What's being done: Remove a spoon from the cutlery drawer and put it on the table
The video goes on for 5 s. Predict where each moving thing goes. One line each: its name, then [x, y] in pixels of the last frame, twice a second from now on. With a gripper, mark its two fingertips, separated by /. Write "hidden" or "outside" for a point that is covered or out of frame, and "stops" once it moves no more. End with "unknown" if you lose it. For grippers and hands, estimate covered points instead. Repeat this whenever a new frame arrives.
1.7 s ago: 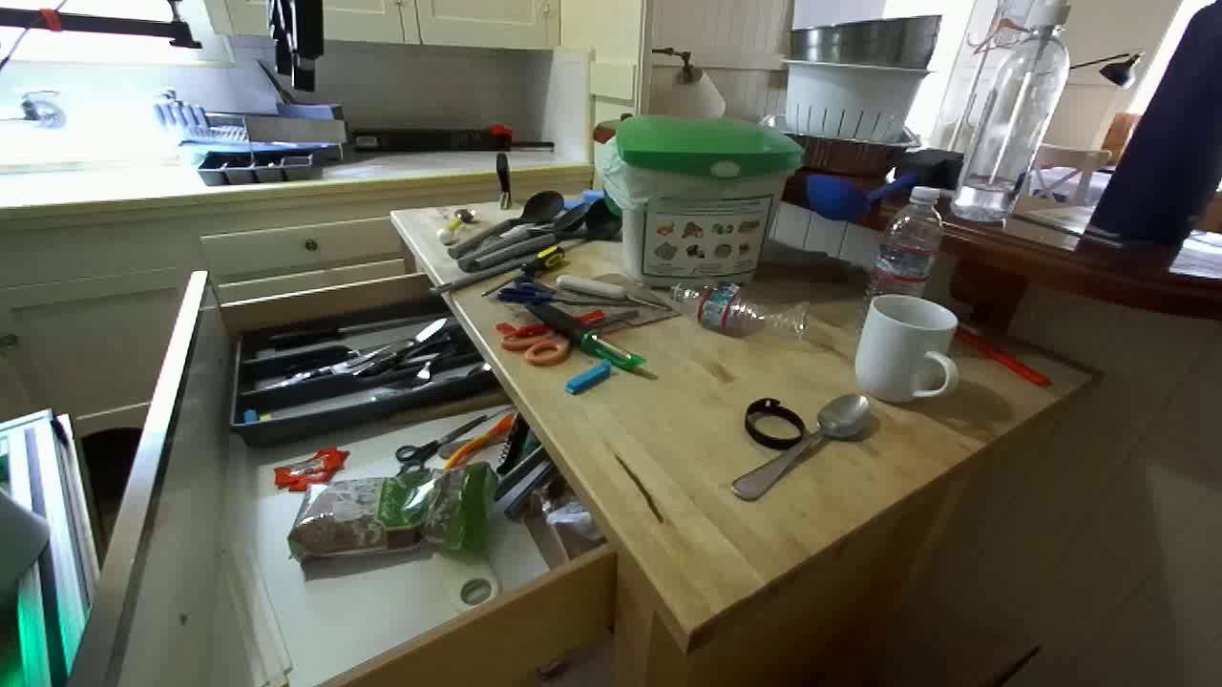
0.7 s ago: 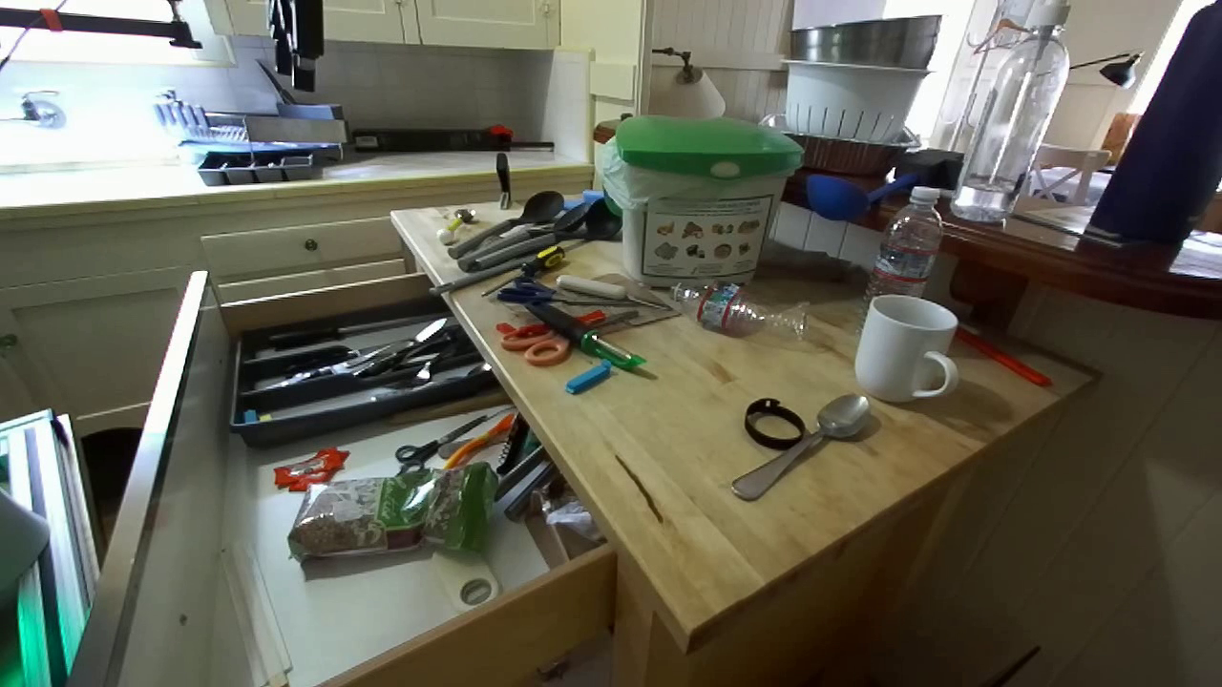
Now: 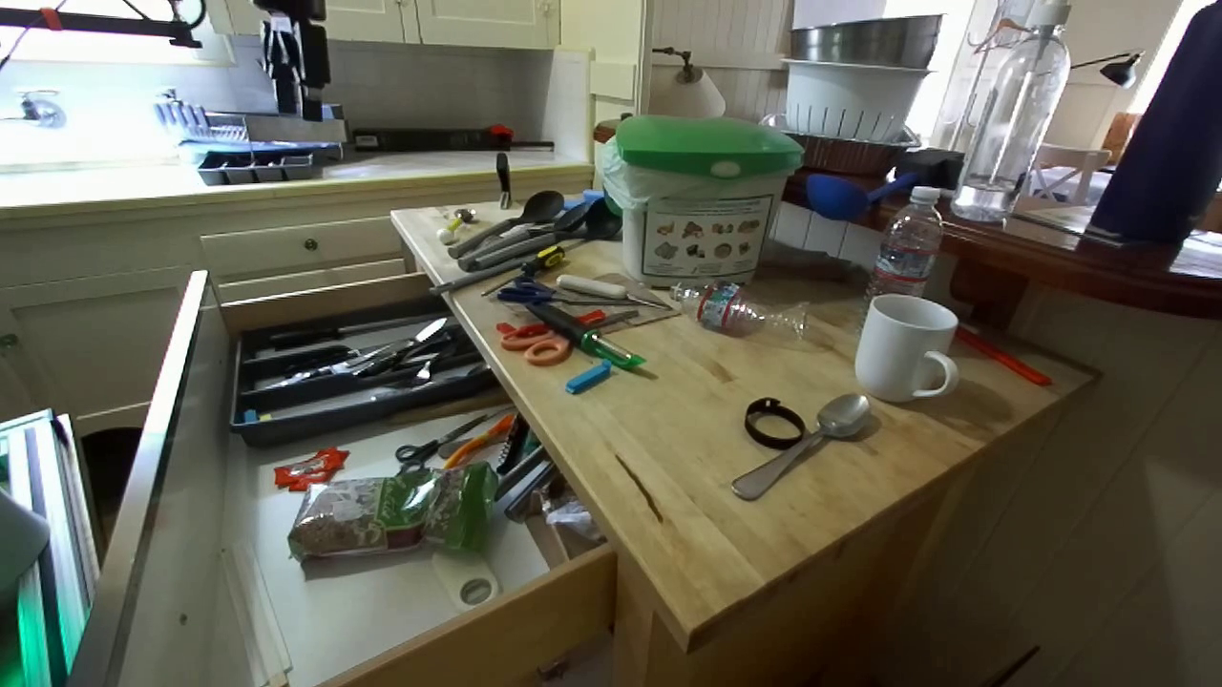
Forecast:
gripper: [314, 122]/[290, 116] [325, 184]/[300, 177] [325, 182]/[299, 175] [342, 186]/[327, 189] [349, 256]/[339, 242] [350, 298]/[338, 279] [369, 315]/[352, 298] [405, 352]/[391, 337] [416, 368]/[404, 352] [429, 356]/[411, 342] [427, 353]/[412, 336]

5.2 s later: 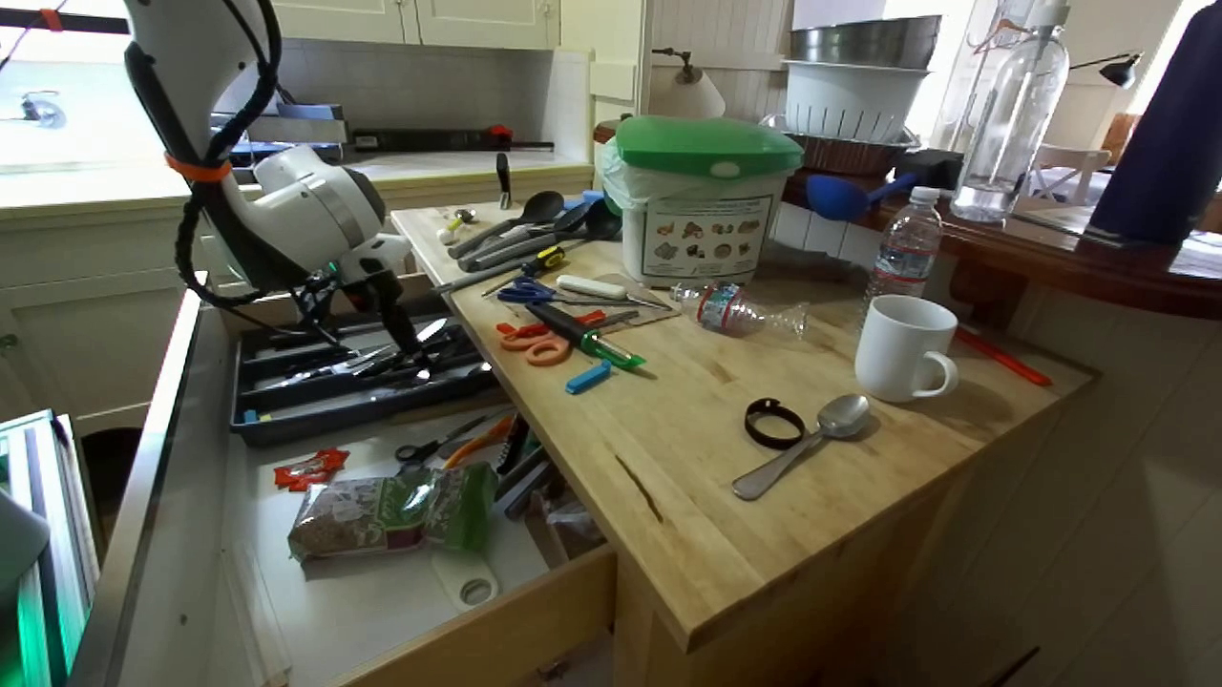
large metal spoon: [407, 376] [407, 376] [407, 376] [407, 376] [410, 377] [414, 378] [416, 372] [395, 376] [360, 373] [350, 335] [342, 295]
thin metal utensil: [424, 378] [424, 378] [424, 378] [424, 378] [427, 379] [431, 380] [433, 376] [416, 380] [388, 376] [381, 348] [370, 317]
gripper: [428, 366]/[417, 347] [432, 384]/[431, 364] [430, 389]/[435, 367] [436, 398]/[440, 385] [440, 400]/[444, 383] [442, 402]/[445, 386] [442, 389]/[442, 385] [413, 390]/[413, 390] [372, 387]/[372, 387] [356, 353]/[356, 353] [348, 310]/[348, 310]

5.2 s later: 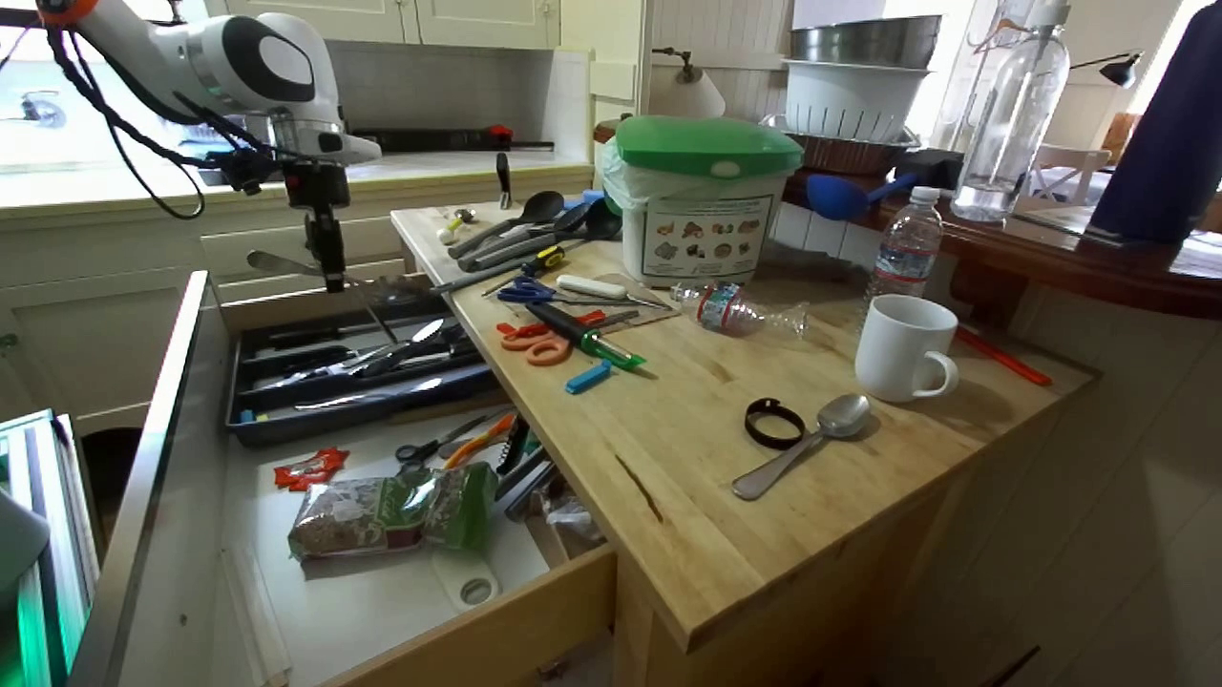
large metal spoon: [338, 279] [330, 223] [323, 168] [326, 168] [344, 141] [411, 133] [446, 140] [474, 151] [491, 167] [506, 185] [516, 206]
thin metal utensil: [365, 305] [358, 254] [351, 202] [354, 202] [372, 174] [433, 158] [465, 163] [490, 173] [505, 188] [519, 203] [528, 218]
gripper: [339, 298]/[339, 298] [321, 256]/[321, 256] [324, 191]/[324, 191] [326, 191]/[326, 191] [345, 164]/[345, 164] [412, 147]/[412, 147] [466, 163]/[466, 163] [475, 170]/[475, 170] [497, 181]/[497, 181] [514, 189]/[514, 189] [516, 222]/[516, 222]

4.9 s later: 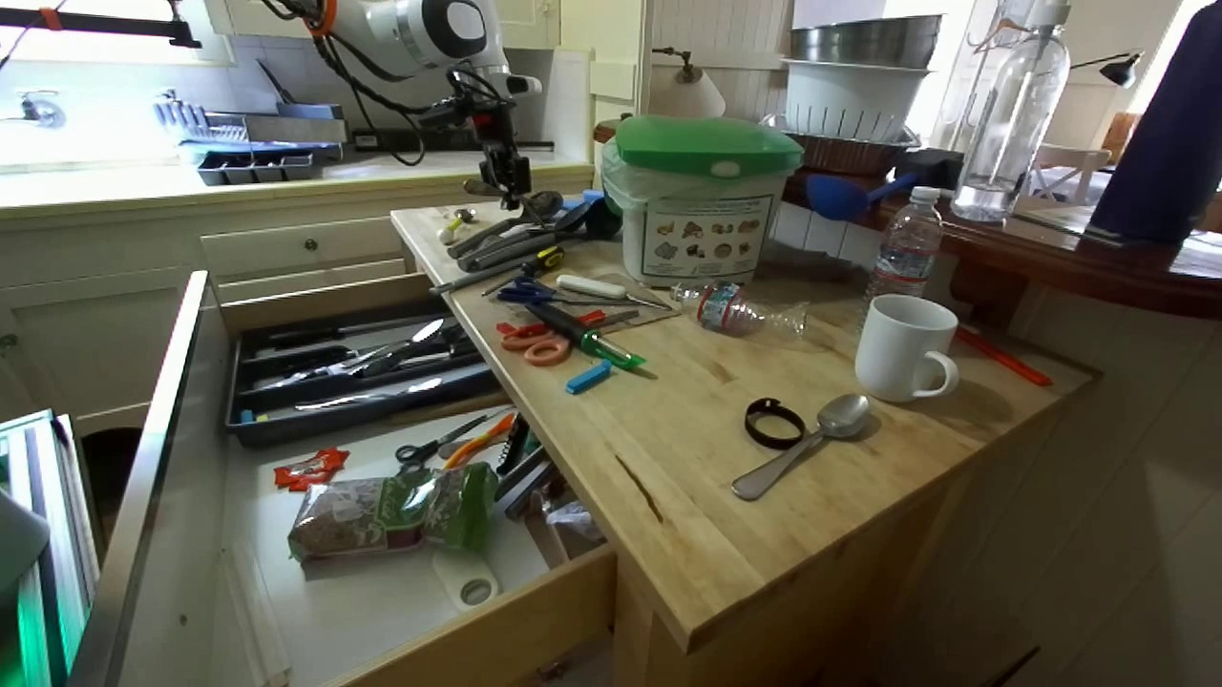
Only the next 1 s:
large metal spoon: [517, 198] [513, 224] [510, 227]
gripper: [517, 214]/[517, 214] [518, 229]/[507, 230] [499, 147]/[480, 157]

